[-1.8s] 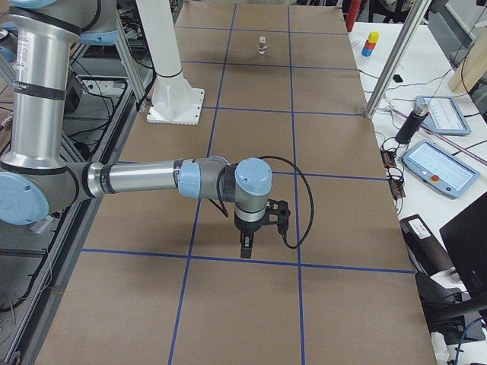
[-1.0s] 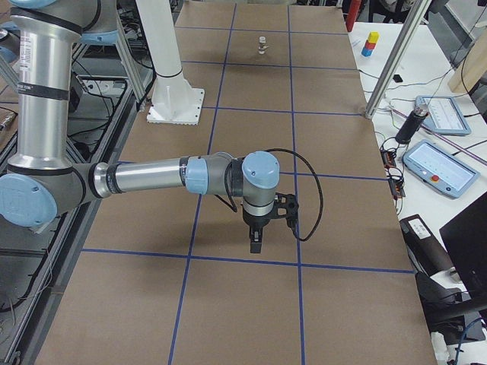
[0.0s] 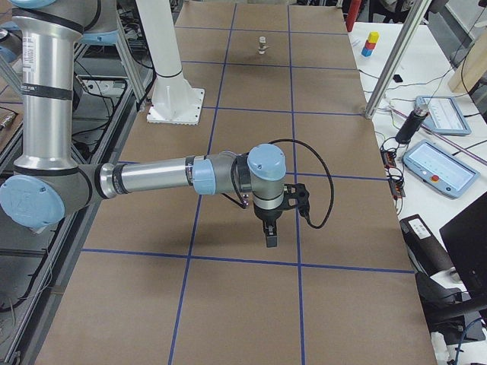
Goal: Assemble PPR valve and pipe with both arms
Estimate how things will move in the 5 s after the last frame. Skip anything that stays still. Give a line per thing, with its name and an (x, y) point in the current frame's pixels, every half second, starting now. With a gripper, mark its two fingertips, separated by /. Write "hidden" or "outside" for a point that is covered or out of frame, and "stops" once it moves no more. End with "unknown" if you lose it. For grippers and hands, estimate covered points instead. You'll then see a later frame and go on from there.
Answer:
white PPR valve: (263, 46) (263, 46) (263, 46) (263, 46) (263, 46) (263, 46) (264, 56) (265, 71) (267, 86) (267, 97) (266, 102)
robot's left gripper: outside (279, 18)/(276, 23) (270, 33)/(266, 40) (265, 40)/(261, 47) (264, 41)/(260, 48) (263, 44)/(261, 48) (267, 47)/(265, 50) (271, 60)/(270, 64) (267, 86)/(267, 90) (269, 96)/(269, 101) (266, 99)/(266, 105)

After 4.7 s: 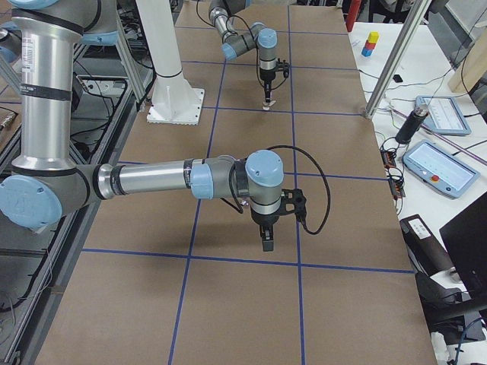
robot's left gripper: (268, 98)/(268, 103) (265, 100)/(265, 105) (264, 94)/(263, 104) (264, 66)/(261, 76) (272, 28)/(266, 37) outside/(274, 2) outside stops
robot's right gripper: (265, 221)/(268, 247) (265, 221)/(268, 247) (265, 221)/(268, 247) (266, 215)/(270, 241) (268, 196)/(271, 221) (265, 177)/(265, 199) (257, 178)/(257, 199) (252, 177)/(251, 196) (249, 188)/(248, 203) (246, 191)/(245, 204) (246, 192)/(245, 202)

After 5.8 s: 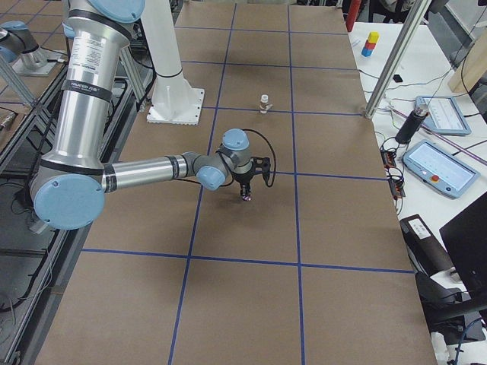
small metal pipe fitting: (247, 197) (255, 169) (264, 140) (268, 113) (267, 94) stops
robot's right gripper: (248, 190)/(248, 196) (262, 175)/(261, 181) (270, 140)/(269, 145) (268, 104)/(267, 108) (271, 87)/(268, 90) (266, 84)/(262, 87) (268, 87)/(264, 89) stops

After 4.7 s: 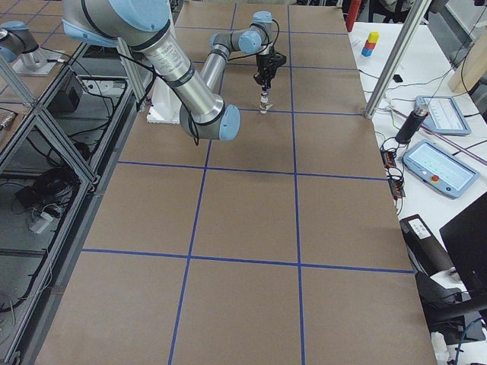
robot's right gripper: (268, 89)/(264, 91) (268, 89)/(264, 91) (268, 89)/(264, 91) (267, 89)/(263, 91) (266, 89)/(263, 92) (268, 88)/(262, 93) (273, 78)/(262, 87) (293, 85)/(284, 96) (313, 121)/(309, 136) (302, 181)/(305, 201) (269, 228)/(272, 253)

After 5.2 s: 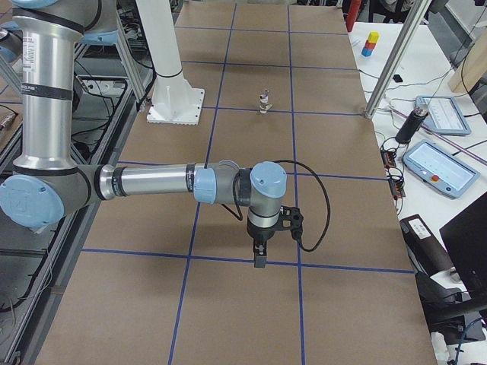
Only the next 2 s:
robot's right gripper: (258, 238)/(259, 264) (257, 230)/(256, 256) (259, 224)/(258, 251) stops

